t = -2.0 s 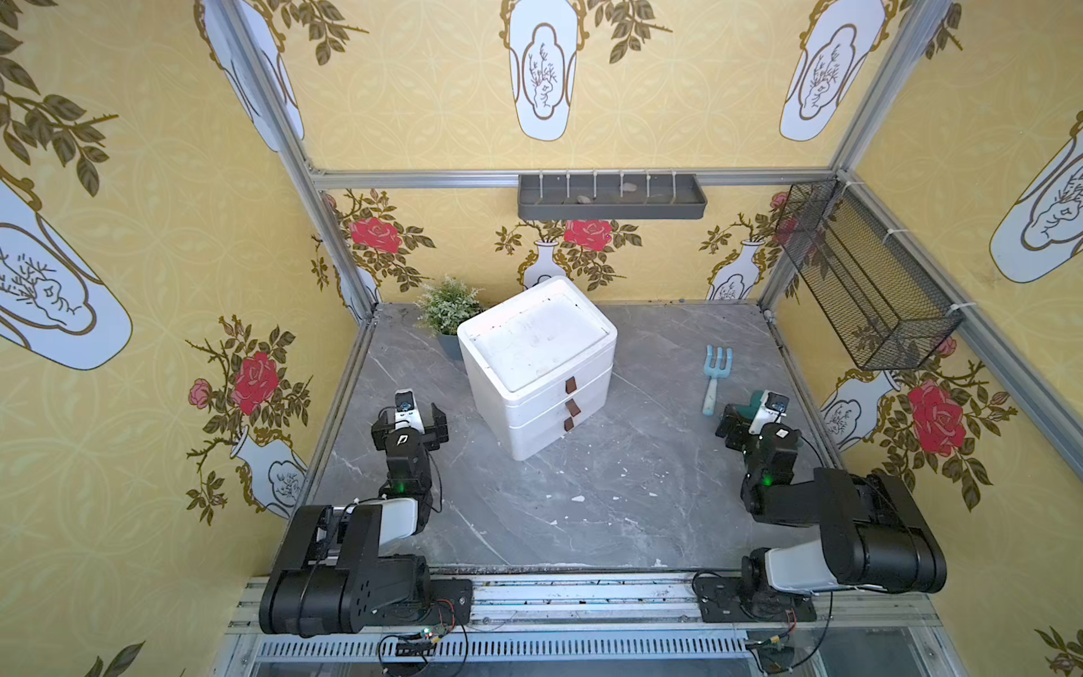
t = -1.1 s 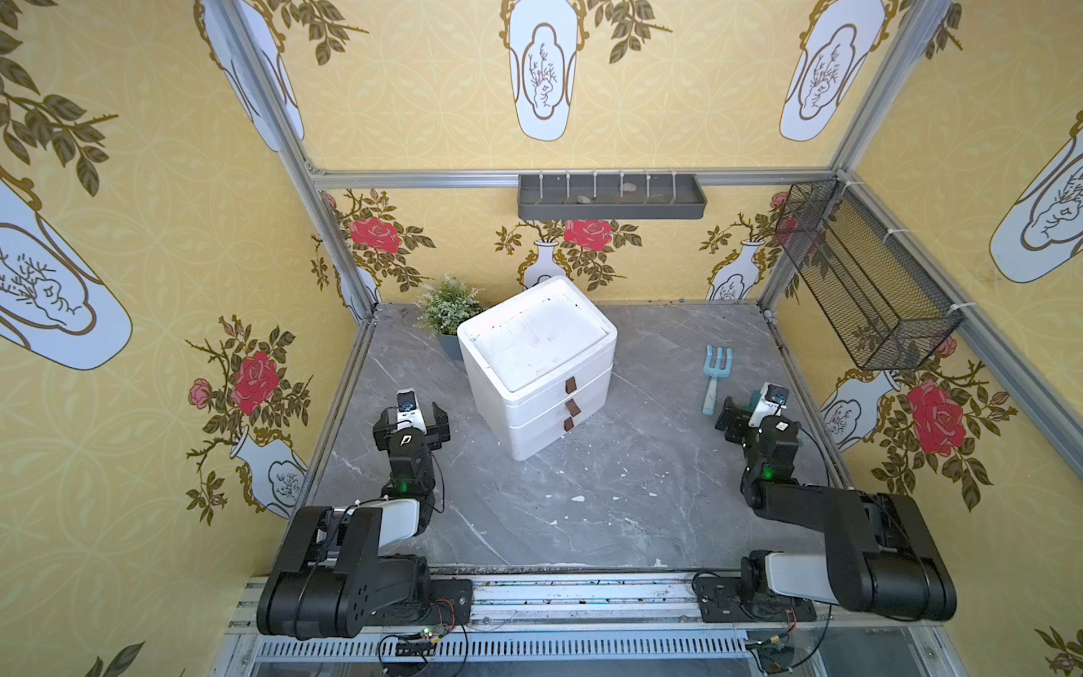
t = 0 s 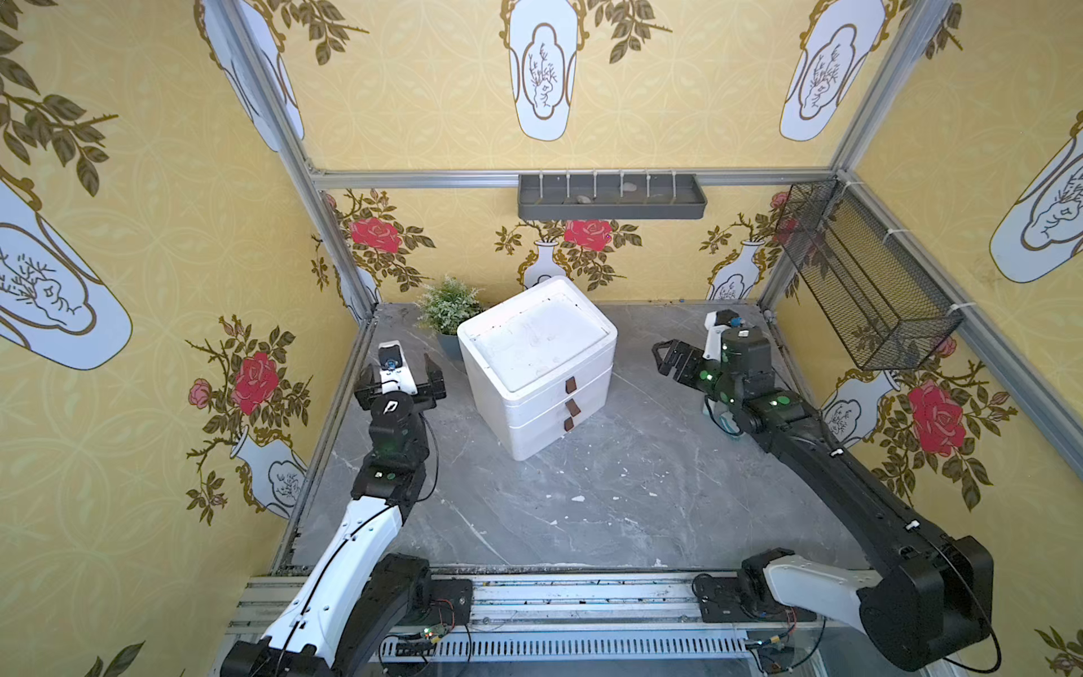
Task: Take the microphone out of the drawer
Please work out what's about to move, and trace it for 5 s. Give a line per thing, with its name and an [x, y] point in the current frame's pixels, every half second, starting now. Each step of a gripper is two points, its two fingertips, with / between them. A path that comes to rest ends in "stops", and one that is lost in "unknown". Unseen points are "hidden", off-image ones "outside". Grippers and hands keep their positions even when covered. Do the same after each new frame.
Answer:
robot's left gripper: [370, 365]/[423, 354] [385, 325]/[439, 317] [430, 296]/[470, 303] [457, 299]/[491, 309] [475, 310]/[498, 317] [488, 320]/[497, 323] [470, 347]/[479, 349] stops
robot's right gripper: [653, 348]/[686, 362] [600, 381]/[623, 389] [581, 403]/[602, 410] [582, 398]/[602, 406] [586, 399]/[608, 407] [589, 401]/[611, 410] [612, 387]/[631, 398] [597, 385]/[599, 392] [584, 379]/[582, 385] [583, 370]/[580, 376] [580, 368]/[578, 374]

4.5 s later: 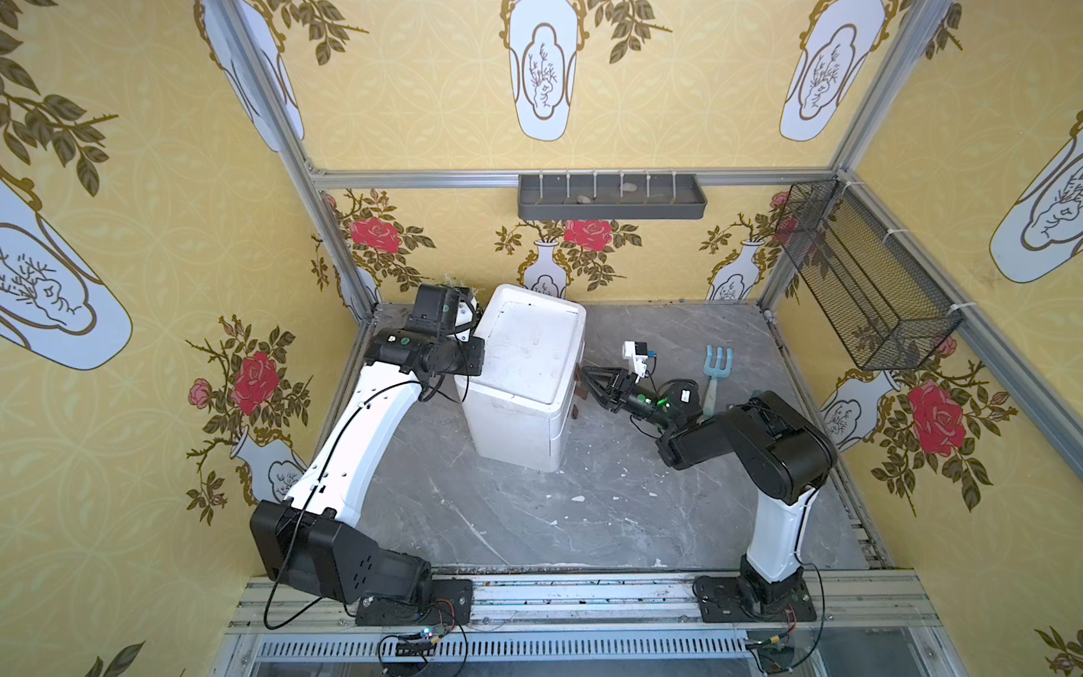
white drawer with brown tab: [530, 362] [535, 364] [541, 365] [565, 372] [586, 377] stops
gold microphone: hidden hidden [558, 369] [577, 375] [594, 379] stops
red glitter microphone: hidden hidden hidden [560, 367] [578, 371] stops
robot's left gripper: [469, 354]/[478, 355] [469, 354]/[479, 355] [469, 354]/[479, 355] [469, 354]/[479, 355] [469, 354]/[479, 355] [467, 357]/[484, 358] [454, 352]/[500, 354] [446, 350]/[493, 353] stops
robot's right gripper: [583, 370]/[580, 376] [579, 368]/[578, 373] [584, 373]/[584, 374] [618, 381]/[618, 382] [645, 384]/[644, 384] [657, 380]/[654, 387] [660, 356]/[661, 369] [608, 331]/[626, 348] [578, 350]/[600, 364] [595, 381]/[616, 395] [595, 375]/[614, 390]

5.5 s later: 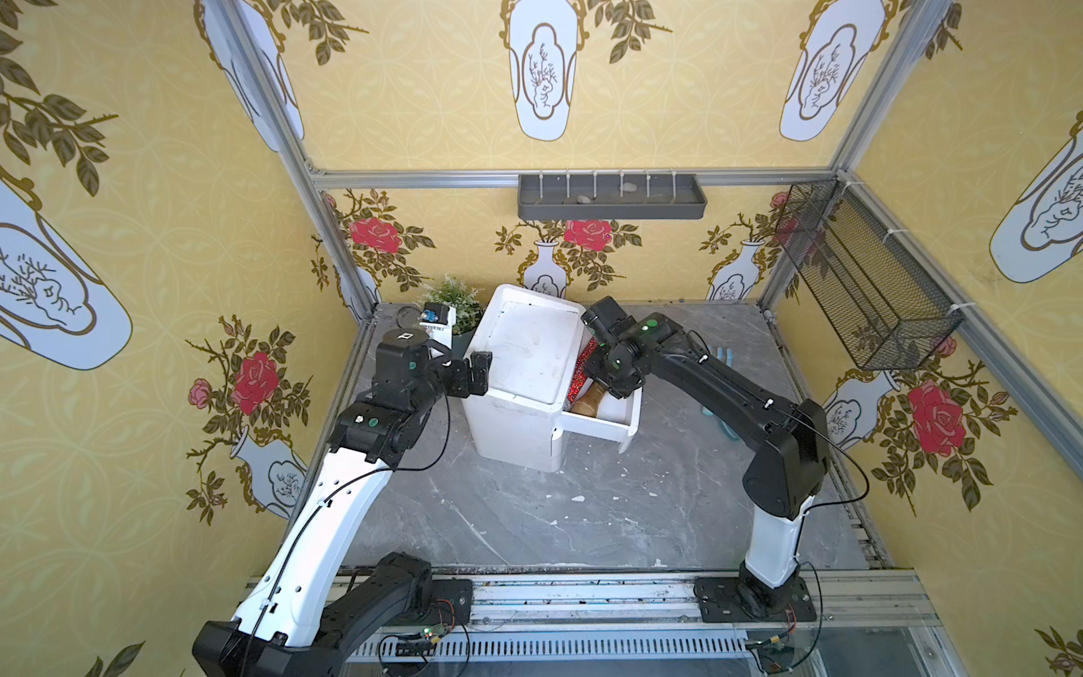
gold microphone: [601, 381] [597, 380] [595, 375] [607, 359] [637, 341] [701, 342] [704, 379] [672, 400] [661, 414] stops
robot's left gripper: [441, 347]/[489, 354] [440, 348]/[488, 355] [441, 350]/[489, 357] [441, 353]/[488, 360] [440, 356]/[488, 362] [454, 349]/[499, 354] [487, 356]/[527, 358] [489, 363]/[532, 364] [482, 367]/[526, 368] stops
robot's right gripper: [593, 375]/[609, 387] [593, 372]/[606, 380] [594, 358]/[607, 367] [597, 345]/[611, 353] [627, 318]/[642, 326] [704, 315]/[717, 325] [702, 365]/[715, 375] [658, 392]/[671, 397] [653, 410]/[666, 414] [650, 409]/[668, 414] [653, 397]/[678, 407]

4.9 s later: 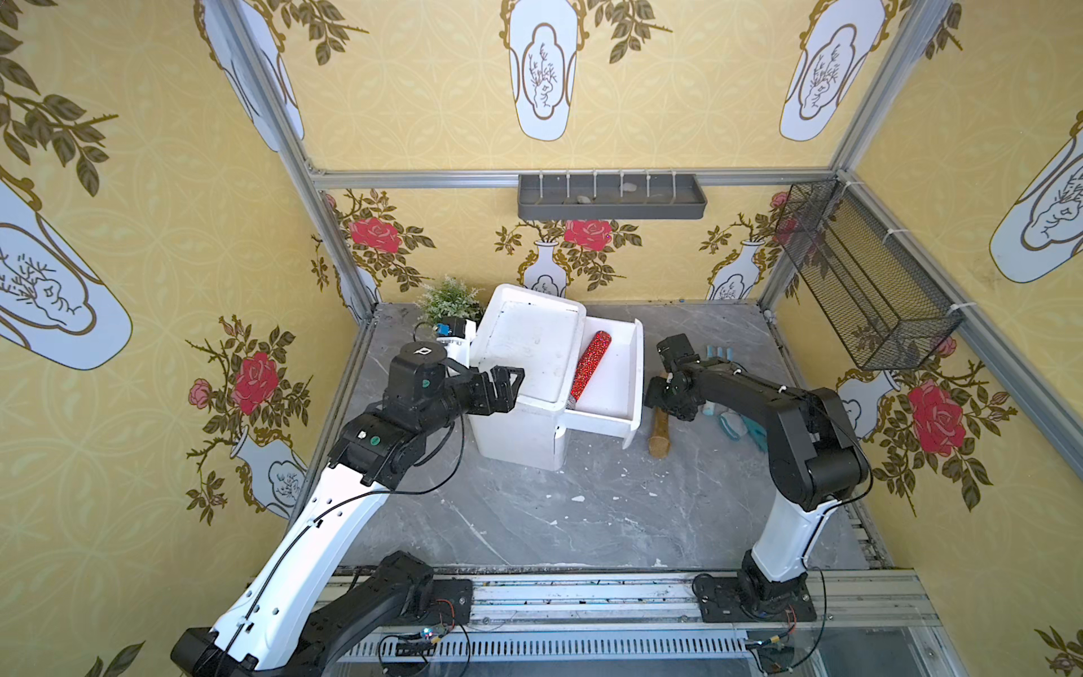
robot's left gripper: [478, 369]/[522, 371] [474, 370]/[519, 371] [460, 337]/[510, 341] [436, 325]/[483, 325] [458, 335]/[480, 335] [461, 341]/[482, 342] stops
robot's right gripper: [650, 402]/[675, 411] [668, 373]/[692, 387] [671, 328]/[692, 345] [612, 311]/[633, 328] [591, 338]/[611, 355] [584, 349]/[602, 365] [580, 354]/[599, 371] [582, 358]/[596, 369] [584, 354]/[595, 362] [591, 345]/[604, 353] [604, 330]/[618, 337]

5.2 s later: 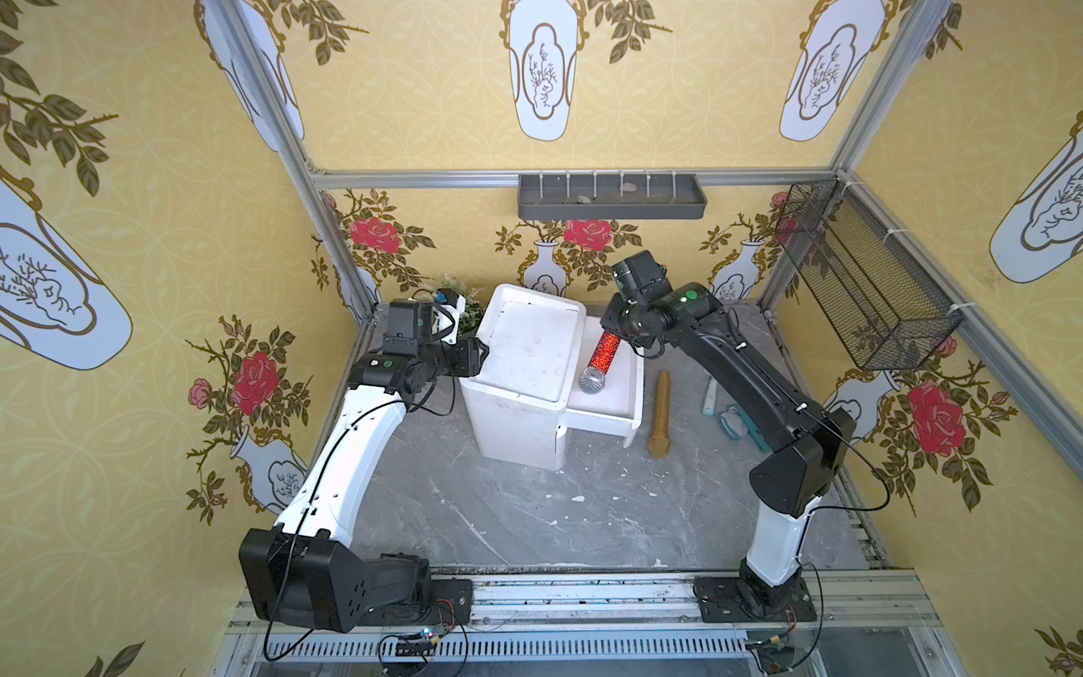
red glitter microphone: [606, 350] [652, 320] [719, 350] [716, 408] [696, 423] stops
robot's right gripper: [609, 319]/[623, 327] [655, 293]/[669, 302] [727, 325]/[740, 336] [714, 385]/[727, 394] [687, 404]/[701, 410] [678, 407]/[691, 411] [676, 411]/[690, 415] [677, 395]/[700, 403] [675, 372]/[681, 376] [658, 377]/[659, 378] [641, 374]/[641, 374]

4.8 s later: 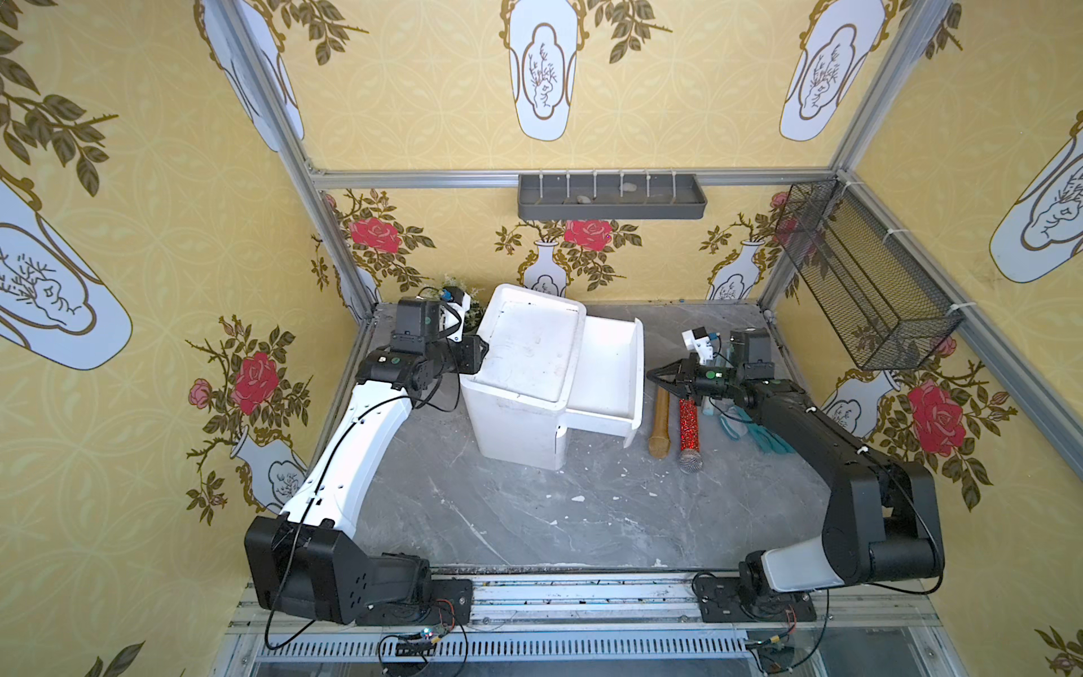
white drawer with brown tab: [594, 376] [581, 372] [559, 368] [540, 363] [527, 361] stops
robot's right gripper: [648, 375]/[648, 375] [628, 372]/[629, 373] [608, 368]/[609, 369] [584, 366]/[584, 367] [576, 363]/[577, 363] [606, 358]/[611, 367] [609, 385]/[614, 397] [589, 387]/[591, 397] [587, 381]/[588, 390] stops

